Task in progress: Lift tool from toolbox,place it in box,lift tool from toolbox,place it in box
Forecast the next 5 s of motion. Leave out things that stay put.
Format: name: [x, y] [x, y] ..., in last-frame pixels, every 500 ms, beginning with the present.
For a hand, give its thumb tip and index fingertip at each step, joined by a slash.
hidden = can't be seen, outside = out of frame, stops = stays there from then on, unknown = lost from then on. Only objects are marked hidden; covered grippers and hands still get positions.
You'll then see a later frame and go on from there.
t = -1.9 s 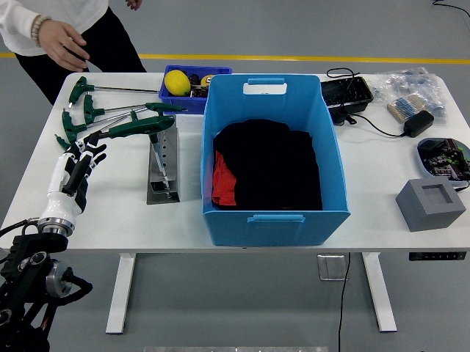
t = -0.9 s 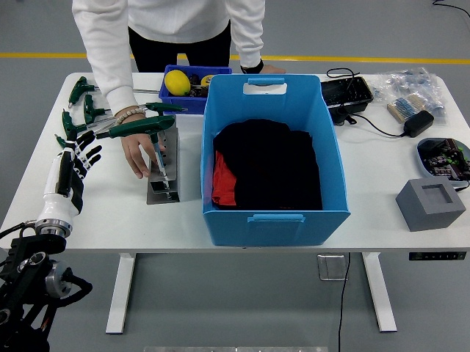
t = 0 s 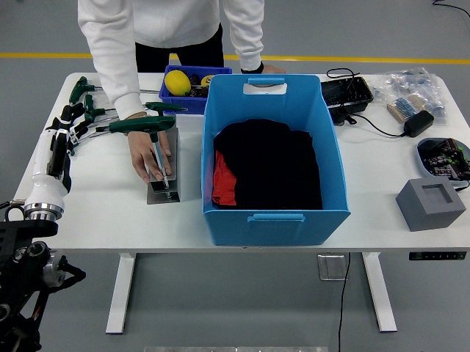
white five-fingered robot hand: [65, 126]/[73, 106] [181, 113]/[141, 54] [189, 139]/[177, 70] [181, 144]/[164, 89] [174, 151]/[156, 109] [170, 151]/[147, 114] [169, 148]/[145, 114] [168, 147]/[143, 114] [168, 147]/[143, 114] [168, 148]/[144, 114] [170, 151]/[145, 117]

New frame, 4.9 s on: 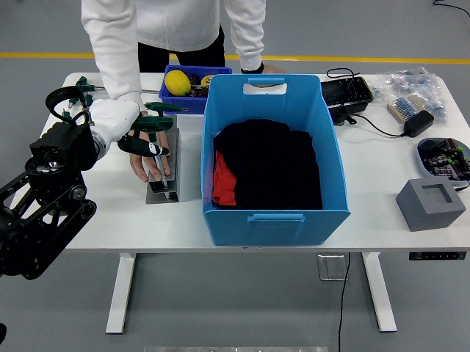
large green T-handle hex key: [148, 137] [151, 136] [151, 133] [153, 125] [156, 115] [159, 107] [160, 102] [165, 89] [177, 62] [234, 34] [281, 63]
white five-fingered robot hand: [169, 151]/[144, 117] [175, 150]/[148, 115] [178, 145]/[151, 111] [184, 133]/[151, 103] [188, 118]/[155, 91] [176, 106]/[156, 81] [176, 102]/[158, 75] [180, 91]/[162, 62] [190, 65]/[172, 31] [247, 36]/[223, 6] [291, 67]/[282, 22]
human hand on the left: [169, 155]/[169, 175] [170, 155]/[170, 175] [170, 155]/[169, 174] [167, 155]/[167, 169] [161, 156]/[154, 172] [160, 156]/[155, 174] [160, 156]/[155, 176] [156, 159]/[149, 177] [161, 109]/[158, 121] [187, 120]/[173, 133] [185, 138]/[173, 141]

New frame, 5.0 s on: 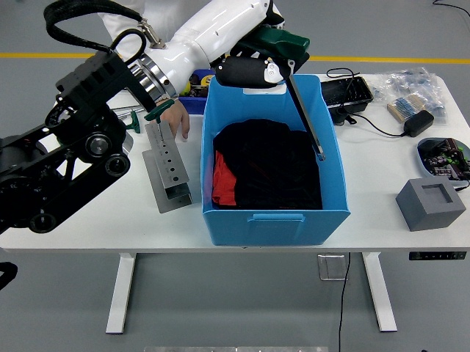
large green T-handle hex key: [281, 63] [288, 99] [296, 126] [298, 141] [282, 153] [259, 169] [236, 196] stops
white five-fingered robot hand: [291, 67]/[282, 22] [300, 104]/[293, 65] [308, 131]/[306, 96] [310, 146]/[310, 113] [318, 153]/[323, 115] [331, 151]/[340, 106] [338, 120]/[346, 72] [265, 115]/[265, 73] [214, 127]/[207, 94] [201, 139]/[196, 111] [194, 148]/[198, 123]
human hand on the left: [185, 138]/[173, 141] [181, 143]/[170, 143] [181, 142]/[168, 143] [180, 137]/[166, 143] [166, 128]/[157, 142] [153, 121]/[149, 141] [155, 124]/[151, 142] [159, 128]/[154, 145] stops
human hand on the right: [264, 76]/[283, 75] [264, 76]/[283, 75] [260, 73]/[276, 76] [255, 75]/[269, 80] [214, 100]/[224, 112] [174, 129]/[180, 147] [177, 146]/[181, 162] [179, 150]/[181, 165] stops

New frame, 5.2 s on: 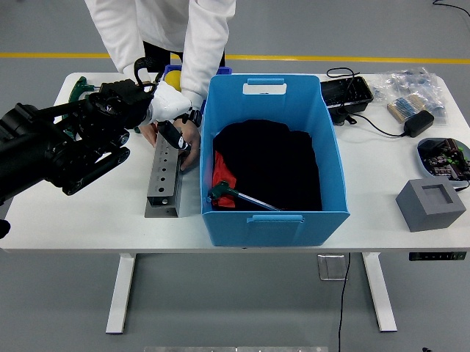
white five-fingered robot hand: [190, 149]/[198, 125] [185, 153]/[175, 128] [180, 154]/[174, 131] [177, 156]/[174, 134] [177, 156]/[172, 132] [174, 156]/[169, 132] [172, 157]/[167, 133] [173, 158]/[167, 134] [172, 159]/[166, 135] [171, 160]/[165, 136] [172, 151]/[168, 129]
human hand on the left: [159, 131]/[156, 147] [159, 131]/[156, 147] [159, 131]/[156, 147] [159, 131]/[156, 147] [159, 131]/[156, 147] [159, 131]/[156, 147] [158, 130]/[156, 147] [153, 124]/[149, 140] [127, 90]/[122, 104] [103, 52]/[110, 63] [106, 43]/[113, 54]
human hand on the right: [181, 152]/[182, 169] [181, 152]/[182, 169] [181, 152]/[182, 169] [181, 152]/[182, 169] [181, 152]/[182, 169] [181, 152]/[182, 169] [181, 152]/[182, 169] [181, 148]/[184, 165] [186, 112]/[192, 126] [209, 34]/[212, 43] [222, 18]/[226, 25]

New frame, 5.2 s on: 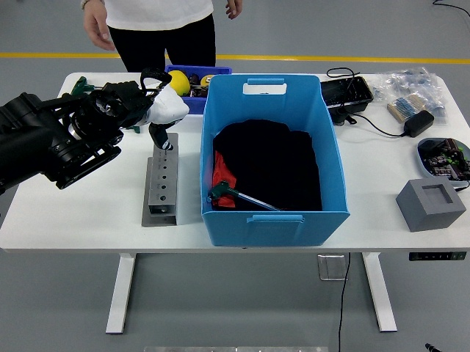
small green T-handle hex key: [166, 126] [171, 112] [178, 94] [193, 39] [222, 51] [238, 80] [240, 118] [251, 154] hidden hidden hidden
white five-fingered robot hand: [173, 148]/[170, 126] [182, 128]/[180, 108] [189, 108]/[187, 86] [214, 46]/[199, 18] [247, 65]/[233, 35] [262, 91]/[246, 65] [259, 127]/[247, 104] [272, 161]/[267, 137] [293, 158]/[291, 134] [294, 136]/[289, 110] [284, 141]/[279, 113]
human hand on the left: [107, 39]/[114, 50] [114, 26]/[117, 35] outside outside outside outside outside outside outside outside outside
human hand on the right: [228, 12]/[231, 18] [256, 14]/[259, 22] [256, 29]/[255, 36] outside [71, 15]/[81, 21] outside outside outside outside outside outside

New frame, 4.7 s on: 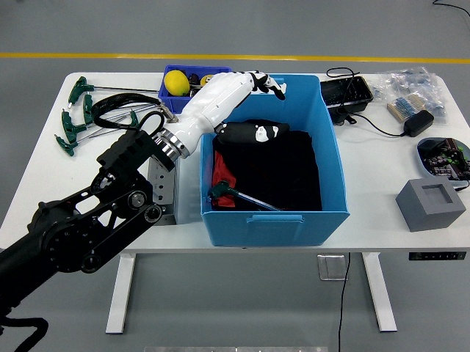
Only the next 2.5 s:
white five-fingered robot hand: [289, 128]/[283, 99] [281, 150]/[276, 122] [285, 163]/[284, 138] [280, 153]/[278, 127] [279, 150]/[278, 125] [284, 153]/[283, 128]

